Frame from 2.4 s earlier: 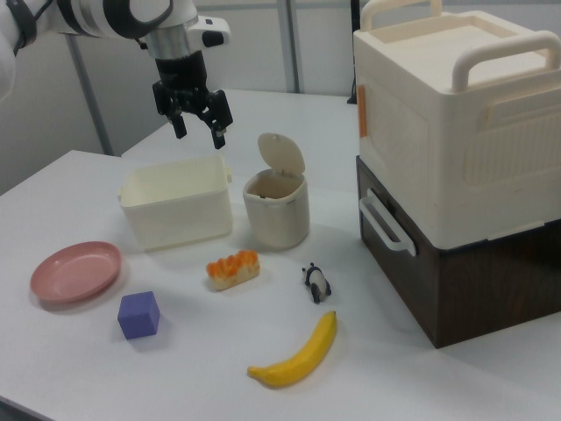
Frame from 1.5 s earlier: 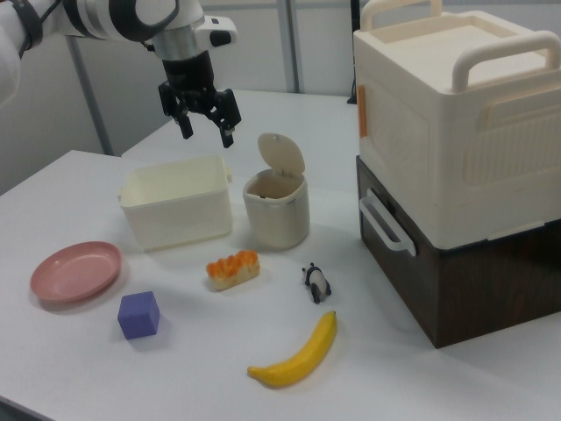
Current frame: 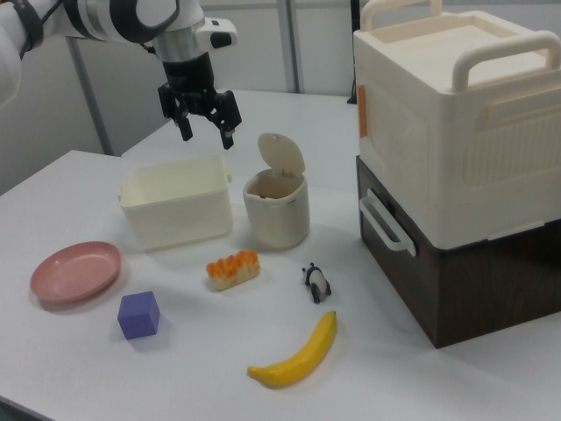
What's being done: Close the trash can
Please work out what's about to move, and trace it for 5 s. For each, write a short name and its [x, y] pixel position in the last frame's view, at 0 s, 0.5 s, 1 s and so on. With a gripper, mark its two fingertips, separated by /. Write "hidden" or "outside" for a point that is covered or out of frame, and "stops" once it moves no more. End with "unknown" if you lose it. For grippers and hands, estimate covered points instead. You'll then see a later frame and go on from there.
small beige trash can lid: [281, 154] [281, 154] [281, 154] [281, 154] [281, 154] [281, 154] [281, 154] [281, 155] [278, 160] [275, 168] [276, 174]
gripper: [229, 146]/[191, 139] [229, 146]/[191, 139] [226, 147]/[196, 141] [236, 126]/[235, 126] [269, 106]/[269, 106] [277, 123]/[277, 123] [278, 130]/[277, 130] [280, 130]/[279, 130] [281, 143]/[281, 143] [275, 160]/[275, 160] [266, 170]/[265, 170]

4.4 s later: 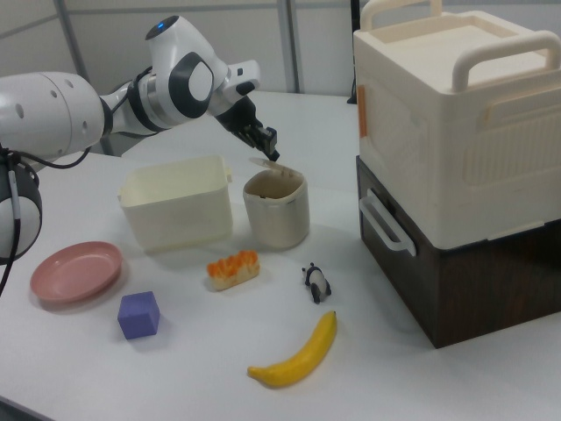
small beige trash can lid: [275, 167] [276, 173] [276, 179] stops
gripper: [277, 157]/[277, 157] [266, 168]/[266, 168] [266, 188]/[266, 188] [268, 194]/[267, 194] [269, 195]/[269, 195] [272, 178]/[271, 178] [252, 136]/[252, 135] [197, 144]/[197, 144] [202, 151]/[185, 146] [210, 148]/[175, 138] [208, 144]/[173, 134]

